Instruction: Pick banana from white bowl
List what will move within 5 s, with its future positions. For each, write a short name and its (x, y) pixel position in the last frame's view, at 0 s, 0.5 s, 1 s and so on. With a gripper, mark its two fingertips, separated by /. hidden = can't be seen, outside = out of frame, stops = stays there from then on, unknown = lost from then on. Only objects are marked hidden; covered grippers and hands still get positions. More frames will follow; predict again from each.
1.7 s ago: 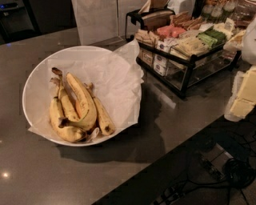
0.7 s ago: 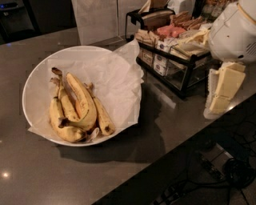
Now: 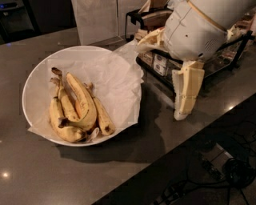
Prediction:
robot gripper: (137, 49)/(178, 118) (102, 47)/(151, 112) (81, 50)/(133, 110) (68, 56)/(120, 109) (55, 61)/(106, 109) (56, 63)/(108, 110) (59, 76)/(105, 113) (64, 90)/(102, 117) (70, 96)/(107, 120) (69, 98)/(107, 120) (65, 100)/(105, 119)

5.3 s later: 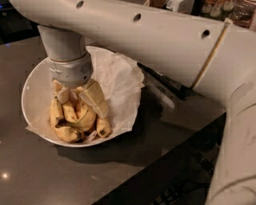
yellow banana with long stem: (83, 105) (83, 105) (83, 105) (83, 105) (83, 104) (80, 93) (64, 71) (61, 68) (57, 64) (61, 65) (72, 66)
robot gripper: (62, 101)/(103, 117) (64, 102)/(99, 117) (65, 102)/(96, 117) (76, 109)/(94, 116) (80, 111)/(93, 116) (79, 104)/(89, 110) (67, 83)/(77, 89) (65, 79)/(75, 85) (62, 74)/(74, 82) (66, 76)/(77, 83) (75, 79)/(89, 88)

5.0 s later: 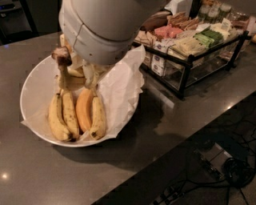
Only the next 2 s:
yellow banana with long stem: (72, 66) (67, 69) (61, 69) (73, 66) (108, 55)
robot gripper: (75, 79)/(89, 88) (69, 81)/(81, 91) (63, 80)/(75, 91) (71, 72)/(82, 87) (97, 49)/(106, 75)

